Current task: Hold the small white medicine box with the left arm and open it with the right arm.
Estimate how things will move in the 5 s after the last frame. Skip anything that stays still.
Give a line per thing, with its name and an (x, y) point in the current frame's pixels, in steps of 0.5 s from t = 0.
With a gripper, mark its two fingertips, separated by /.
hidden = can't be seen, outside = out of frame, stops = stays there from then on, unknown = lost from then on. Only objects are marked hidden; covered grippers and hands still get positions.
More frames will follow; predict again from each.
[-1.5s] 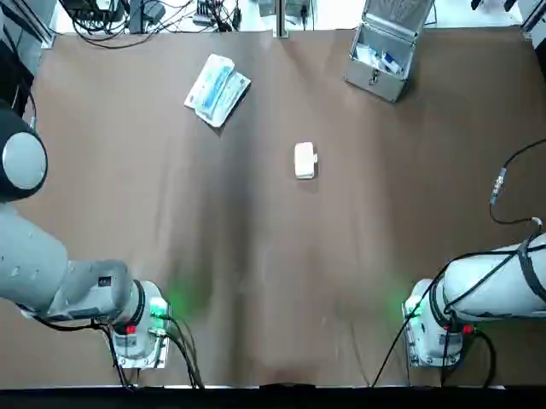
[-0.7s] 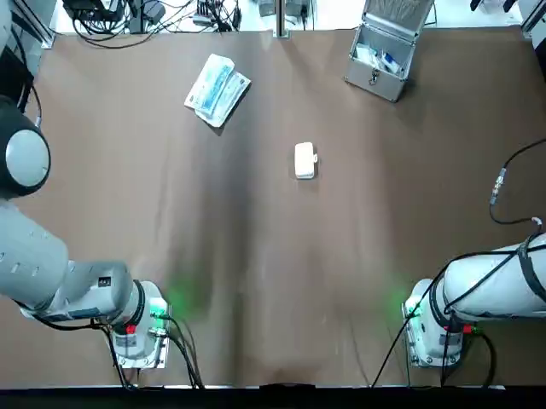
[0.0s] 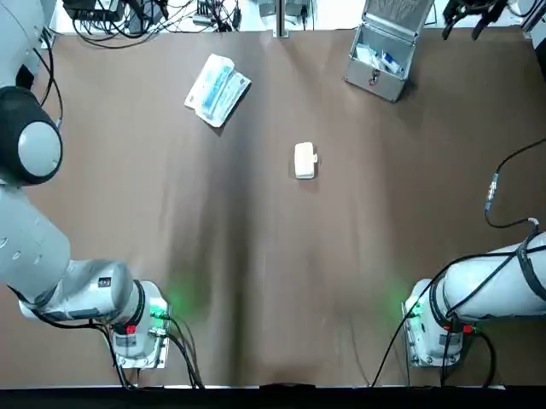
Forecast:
left gripper: (143, 20)/(167, 17) (167, 24)/(185, 20) (190, 28)/(202, 23) (206, 40)/(215, 34) (222, 54)/(227, 46) (232, 79)/(239, 66) (236, 102)/(247, 87) (247, 124)/(259, 105) (262, 137)/(272, 115) (276, 148)/(286, 123) (284, 154)/(294, 130)
right gripper: (444, 39)/(473, 39) (416, 73)/(438, 74) (388, 106)/(402, 109) (369, 121)/(378, 123) (351, 132)/(355, 134) (343, 138)/(345, 140) (334, 149)/(336, 150) (328, 156)/(330, 156) (325, 158)/(328, 159) (323, 159)/(325, 161) (320, 160)/(323, 161)

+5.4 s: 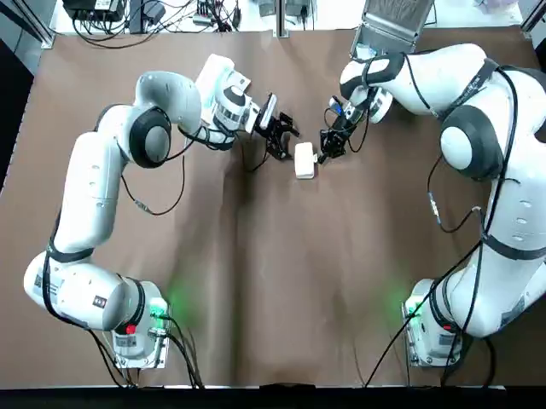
left gripper: (290, 159)/(299, 135) (291, 162)/(300, 138) (291, 164)/(302, 141) (292, 165)/(302, 142) (292, 165)/(302, 141) (292, 165)/(302, 141) (292, 165)/(302, 141) (291, 165)/(302, 140) (287, 156)/(296, 131) (283, 148)/(291, 122) (273, 137)/(282, 112)
right gripper: (318, 162)/(321, 164) (315, 162)/(318, 163) (312, 161)/(314, 163) (307, 159)/(309, 161) (301, 158)/(304, 159) (298, 158)/(300, 159) (295, 158)/(298, 160) (293, 158)/(296, 160) (292, 158)/(294, 160) stops

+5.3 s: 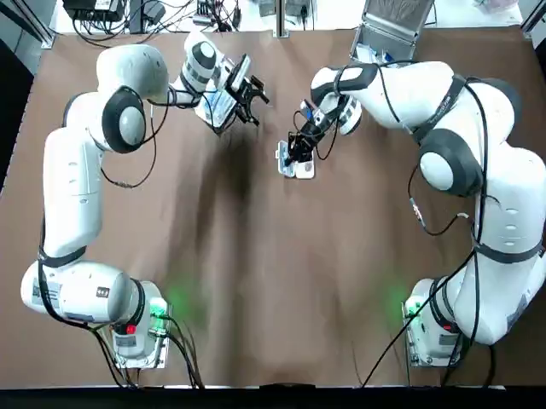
left gripper: (258, 125)/(269, 102) (241, 114)/(252, 91) (226, 101)/(238, 79) (209, 80)/(220, 55) (204, 72)/(210, 50) (200, 65)/(200, 46) (196, 59)/(192, 42) (191, 56)/(189, 43) (175, 59)/(179, 48) (154, 44)/(169, 36) (133, 29)/(159, 24)
right gripper: (284, 164)/(287, 166) (282, 170)/(285, 171) (282, 170)/(284, 172) (282, 162)/(284, 164) (305, 130)/(308, 132) (330, 96)/(334, 98) (353, 64)/(361, 67) (371, 39)/(394, 43) (404, 10)/(433, 12) outside outside

